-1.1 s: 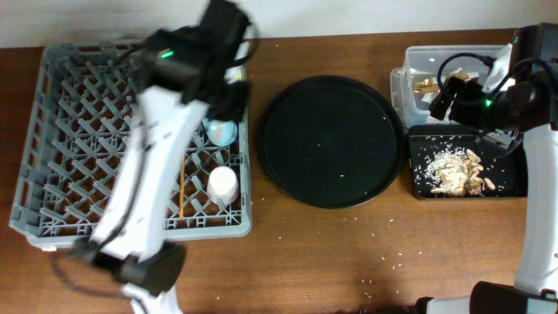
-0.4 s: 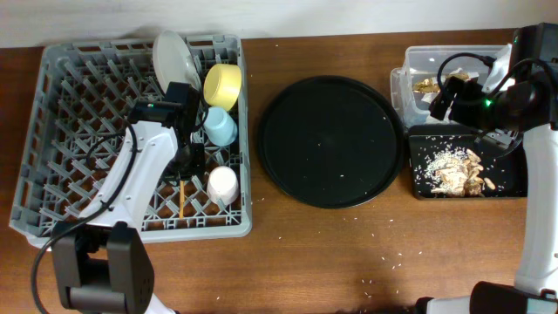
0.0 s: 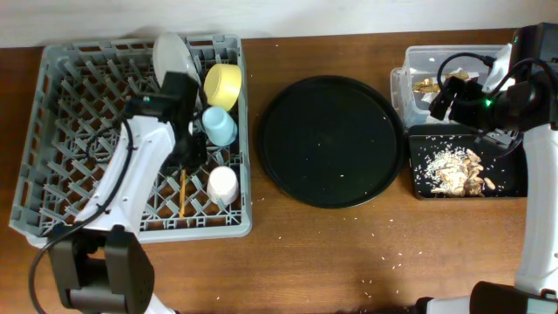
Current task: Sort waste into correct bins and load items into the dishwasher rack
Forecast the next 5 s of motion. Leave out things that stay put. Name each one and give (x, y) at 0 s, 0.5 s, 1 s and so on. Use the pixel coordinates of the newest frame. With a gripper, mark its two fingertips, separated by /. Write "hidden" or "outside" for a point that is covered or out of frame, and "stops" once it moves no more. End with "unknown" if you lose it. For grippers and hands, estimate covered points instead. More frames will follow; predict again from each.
robot's left gripper: (179, 168)/(191, 167) (148, 108)/(199, 100) (148, 108)/(199, 100) (148, 109)/(199, 101) (148, 109)/(199, 101) (116, 108)/(174, 97) (109, 185)/(164, 179) (132, 195)/(183, 195) (139, 199)/(188, 201) stops
robot's right gripper: (430, 106)/(475, 127) (430, 106)/(475, 127) (387, 142)/(438, 131) (377, 194)/(422, 183) stops

